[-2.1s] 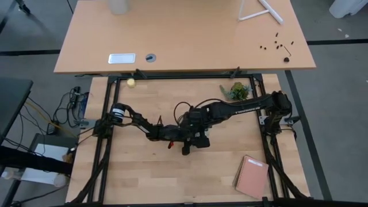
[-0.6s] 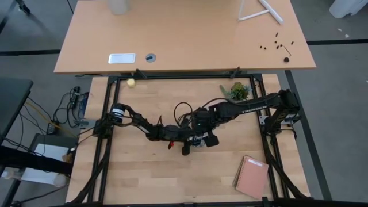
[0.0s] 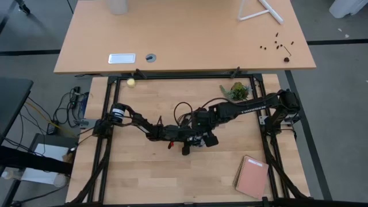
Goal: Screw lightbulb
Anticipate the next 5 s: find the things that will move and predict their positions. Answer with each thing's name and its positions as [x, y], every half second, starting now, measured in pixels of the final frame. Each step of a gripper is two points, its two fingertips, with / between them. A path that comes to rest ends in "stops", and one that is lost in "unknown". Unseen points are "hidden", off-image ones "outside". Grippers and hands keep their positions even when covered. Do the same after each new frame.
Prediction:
robot's right gripper: [201, 138]/[197, 128] [200, 137]/[197, 127] [201, 136]/[197, 126] [201, 137]/[197, 128] [201, 138]/[195, 128] [202, 137]/[197, 128] [198, 140]/[194, 130] [199, 142]/[196, 133] [197, 142]/[198, 132] [193, 138]/[199, 130] [193, 141]/[197, 128]

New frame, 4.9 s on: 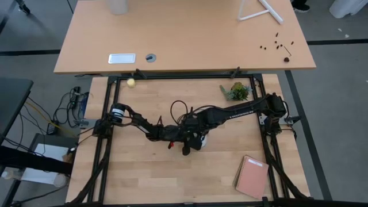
robot's right gripper: [193, 141]/[198, 129] [197, 141]/[197, 126] [203, 139]/[194, 127] [203, 140]/[193, 129] [201, 139]/[194, 131] [200, 140]/[194, 132] [197, 141]/[196, 130] [193, 140]/[196, 131] [191, 139]/[198, 132] stops

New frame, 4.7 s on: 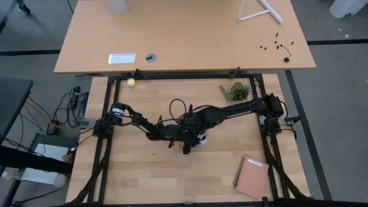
robot's right gripper: [190, 137]/[197, 126] [193, 137]/[198, 124] [199, 138]/[196, 122] [206, 138]/[197, 124] [202, 139]/[194, 128] [200, 139]/[194, 130] [198, 138]/[195, 128] [195, 137]/[198, 128] [193, 135]/[200, 129] [192, 136]/[199, 128] [197, 142]/[196, 128]

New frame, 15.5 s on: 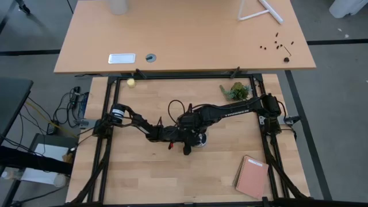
robot's right gripper: [193, 137]/[199, 128] [194, 138]/[196, 127] [202, 140]/[191, 130] [201, 137]/[193, 131] [199, 139]/[195, 128] [194, 135]/[200, 127] [196, 140]/[193, 127] [202, 137]/[190, 128] [201, 137]/[193, 130] [196, 139]/[194, 129] [193, 138]/[197, 128]

